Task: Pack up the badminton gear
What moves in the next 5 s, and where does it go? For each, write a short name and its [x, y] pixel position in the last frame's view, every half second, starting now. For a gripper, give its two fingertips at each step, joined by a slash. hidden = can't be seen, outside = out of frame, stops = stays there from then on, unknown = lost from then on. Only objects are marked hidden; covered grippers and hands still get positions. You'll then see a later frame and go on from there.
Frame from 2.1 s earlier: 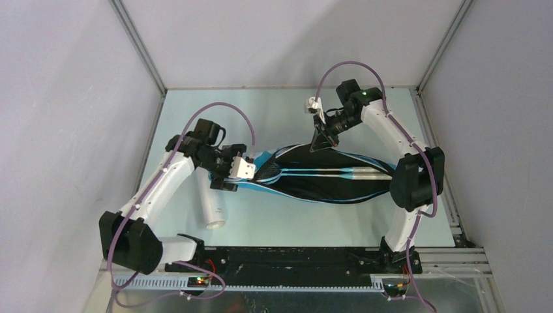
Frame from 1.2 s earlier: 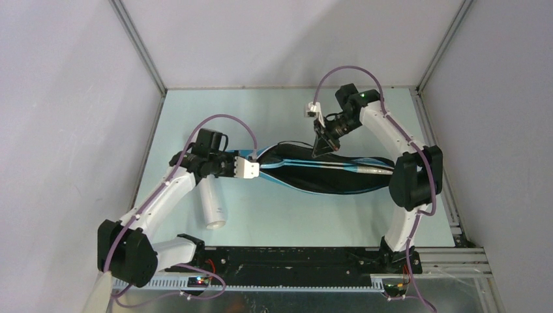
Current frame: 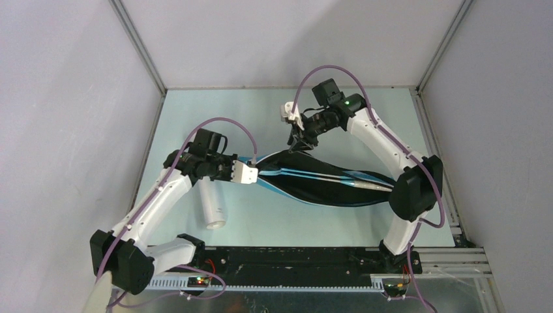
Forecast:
blue racket bag: [313, 176] [312, 167] [311, 156] [311, 147] [311, 144] [311, 141] [320, 146] [322, 149] [324, 151] stops
blue badminton racket: [311, 174] [310, 164] [310, 152] [309, 144] [307, 142] [306, 140] [315, 144] [318, 146] [319, 148] stops
blue badminton racket: [311, 176] [310, 167] [310, 155] [309, 146] [307, 144] [306, 142] [315, 147] [318, 149] [319, 151] stops
robot's left gripper: [233, 169]/[233, 170] [234, 167]/[234, 168] [234, 157]/[234, 158] [236, 157]/[236, 158] [236, 159]/[236, 160] [234, 159]/[234, 159] [241, 160]/[241, 161] [243, 161]/[243, 162] [244, 162]/[244, 162] [248, 163]/[248, 163] [250, 162]/[250, 162]
robot's right gripper: [289, 151]/[288, 145] [291, 159]/[291, 159] [293, 169]/[293, 169] [291, 188]/[291, 188] [268, 194]/[268, 194] [264, 196]/[266, 191] [277, 176]/[288, 157] [284, 164]/[299, 147] [281, 162]/[296, 145] [262, 162]/[276, 144] [259, 159]/[269, 148]

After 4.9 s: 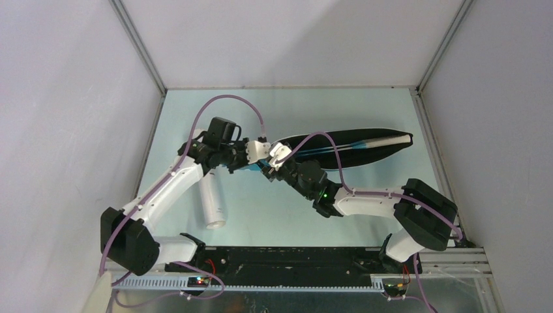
blue racket bag: [327, 150] [328, 153] [333, 158] [331, 157] [324, 157] [315, 154] [312, 155] [311, 154] [311, 151] [311, 146] [311, 144]
blue badminton racket: [323, 149] [325, 150] [333, 156] [331, 156] [325, 153] [316, 153] hidden hidden hidden hidden hidden
blue badminton racket: [323, 151] [325, 153] [333, 158] [331, 158] [325, 156] [316, 155] hidden hidden hidden hidden hidden
robot's left gripper: [250, 161]/[250, 162] [251, 161]/[251, 162] [256, 161]/[256, 161] [253, 159]/[253, 160] [248, 158]/[248, 158] [238, 156]/[238, 157] [234, 156]/[234, 157] [232, 156]/[232, 157] [236, 156]/[236, 157] stops
robot's right gripper: [258, 160]/[270, 147] [268, 158]/[268, 158] [277, 161]/[277, 161] [284, 162]/[284, 162] [303, 161]/[303, 161] [339, 162]/[339, 162] [368, 156]/[368, 156] [390, 150]/[390, 150] [394, 147]/[394, 147] stops

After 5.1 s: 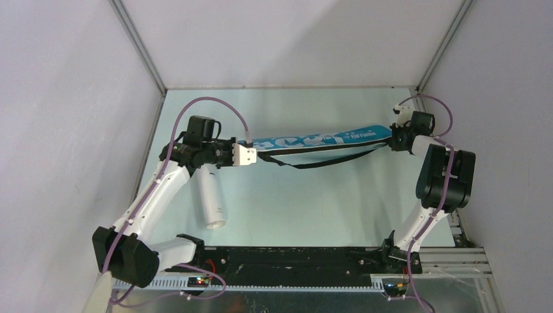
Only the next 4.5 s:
blue racket bag: [311, 144] [298, 143] [298, 142] [301, 144] [299, 135] [285, 97] [251, 116] [253, 156] [250, 159] [254, 161]
robot's left gripper: [240, 154]/[240, 155] [229, 153]/[229, 154] [229, 153]/[229, 154] [232, 154]/[232, 155] [233, 147]/[234, 155] [183, 83]/[217, 95] [184, 121]/[212, 121] [196, 135]/[222, 132] [196, 138]/[221, 133] [191, 142]/[217, 135]
robot's right gripper: [396, 145]/[396, 145] [408, 139]/[420, 136] [350, 139]/[367, 116] [310, 163]/[313, 138] [295, 146]/[295, 146] [312, 105]/[312, 105] [274, 118]/[274, 118] [257, 147]/[257, 147] [248, 137]/[258, 145] [295, 138]/[316, 143]

